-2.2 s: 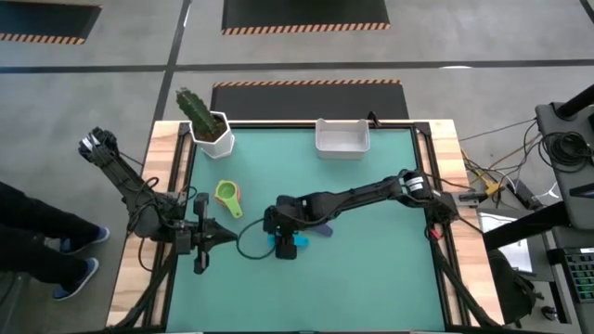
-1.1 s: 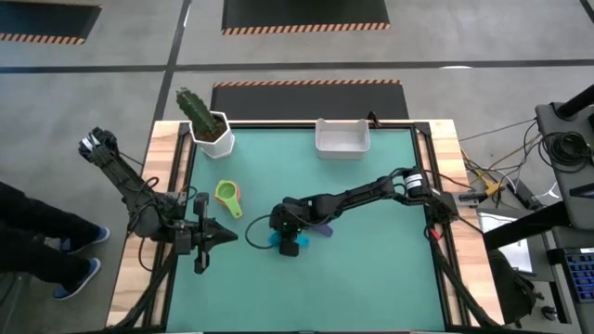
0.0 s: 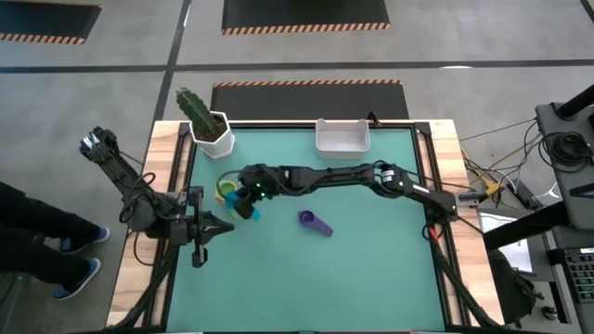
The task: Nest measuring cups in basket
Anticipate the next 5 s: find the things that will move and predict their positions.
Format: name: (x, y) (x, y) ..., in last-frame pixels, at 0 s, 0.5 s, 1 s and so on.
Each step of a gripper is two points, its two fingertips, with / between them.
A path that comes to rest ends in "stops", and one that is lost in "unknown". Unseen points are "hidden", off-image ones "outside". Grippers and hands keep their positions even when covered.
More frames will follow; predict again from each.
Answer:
blue measuring cup: (241, 205) (235, 194) stops
robot's left gripper: (234, 228)/(234, 228) (233, 228)/(233, 228) (233, 229)/(233, 229) (233, 229)/(233, 229) (233, 229)/(233, 229) (234, 222)/(234, 222) (239, 227)/(239, 227) (237, 240)/(237, 240) (232, 229)/(232, 229) (231, 228)/(231, 228) (232, 223)/(232, 223)
robot's right gripper: (238, 192)/(238, 192) (234, 178)/(234, 178) (233, 179)/(233, 179) (230, 181)/(231, 180) (229, 183)/(231, 180) (231, 183)/(234, 177) (254, 175)/(254, 174) (254, 185)/(254, 185) (250, 174)/(250, 174) (252, 175)/(252, 175) (250, 181)/(250, 181)

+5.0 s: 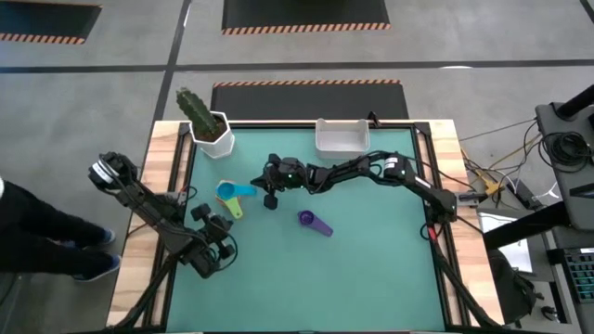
robot's right gripper: (250, 181)/(250, 181) (248, 195)/(248, 195) (245, 206)/(245, 206) stops

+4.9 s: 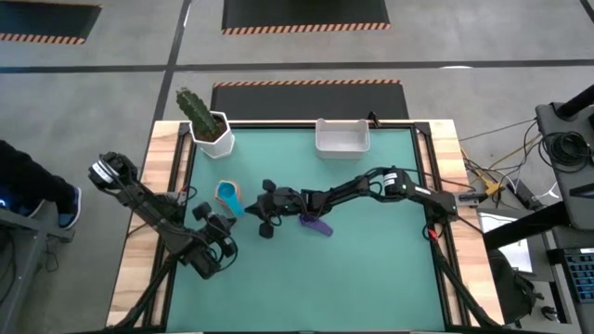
purple measuring cup: (315, 223) (315, 223) (315, 223) (315, 223) (310, 223) (305, 223) (290, 219) (261, 207) (239, 197) (235, 193) (235, 194)
robot's left gripper: (236, 220)/(236, 220) (249, 244)/(249, 244) (253, 256)/(253, 256) (250, 245)/(250, 245) (249, 245)/(249, 245) (249, 245)/(249, 245) (236, 226)/(236, 226) (232, 218)/(232, 218) stops
robot's right gripper: (244, 210)/(244, 210) (267, 205)/(267, 205) (311, 227)/(311, 227) (322, 232)/(322, 219) (317, 234)/(320, 219) (315, 231)/(317, 224) (298, 227)/(300, 219) (265, 218)/(269, 210) (243, 206)/(247, 199) (241, 201)/(245, 195) (239, 203)/(243, 196)

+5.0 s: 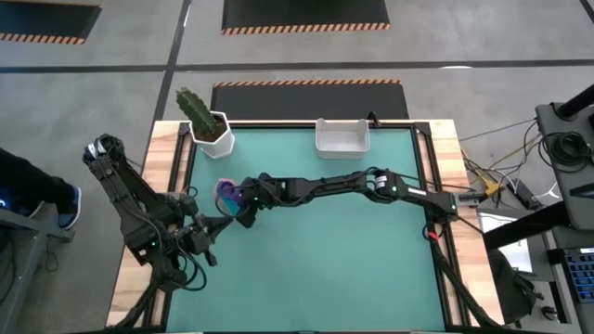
robot's left gripper: (233, 219)/(233, 219) (233, 218)/(233, 218) (233, 227)/(233, 227) (215, 226)/(215, 226) (221, 218)/(221, 218) (224, 218)/(224, 218) stops
robot's right gripper: (239, 203)/(243, 196) (237, 203)/(243, 195) (246, 201)/(251, 190) (262, 194)/(263, 188) (256, 183)/(256, 183) (250, 189)/(250, 189) (244, 201)/(244, 201) (243, 201)/(243, 201) (241, 204)/(241, 204) (238, 209)/(238, 209) (243, 203)/(243, 203)

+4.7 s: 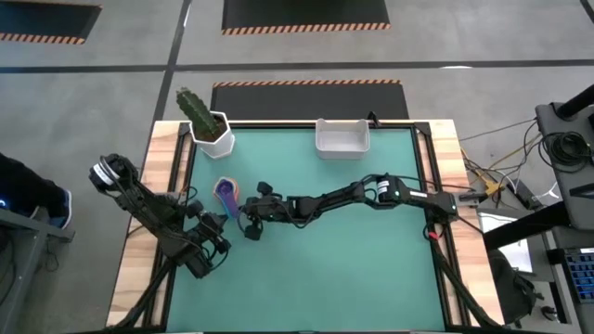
robot's left gripper: (228, 216)/(228, 216) (228, 217)/(228, 217) (228, 217)/(228, 217) (235, 234)/(235, 234) (236, 216)/(236, 216) (235, 199)/(235, 199) (231, 194)/(244, 202) (231, 188)/(245, 197) (230, 187)/(242, 196) (231, 188)/(238, 194) (233, 189)/(237, 192)
robot's right gripper: (239, 208)/(239, 208) (240, 205)/(240, 205) (242, 208)/(242, 208) (264, 204)/(264, 204) (289, 208)/(289, 208) (312, 202)/(312, 202) (328, 196)/(328, 196) stops

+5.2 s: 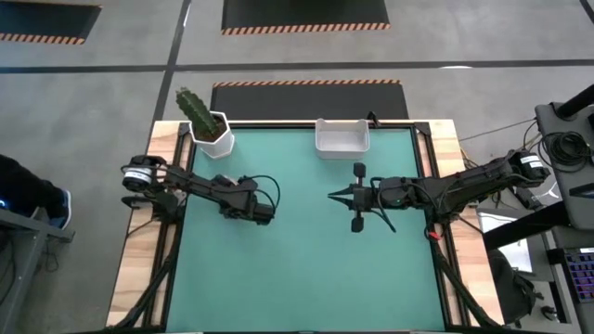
blue measuring cup: hidden hidden hidden (296, 170) (328, 143) hidden hidden hidden hidden hidden hidden
purple measuring cup: hidden hidden hidden (294, 170) (327, 143) hidden hidden hidden hidden hidden hidden
red measuring cup: (226, 194) (251, 186) (275, 178) (300, 171) (332, 145) (343, 136) stops
robot's left gripper: (233, 190)/(237, 193) (235, 194)/(238, 197) (273, 192)/(274, 197) (300, 176)/(300, 181) (329, 149)/(329, 154) (343, 134)/(343, 139) (345, 136)/(344, 140) (345, 139)/(344, 144) stops
robot's right gripper: (328, 196)/(328, 196) (328, 196)/(328, 196) (331, 195)/(331, 195) (347, 205)/(347, 205) (354, 207)/(354, 207) stops

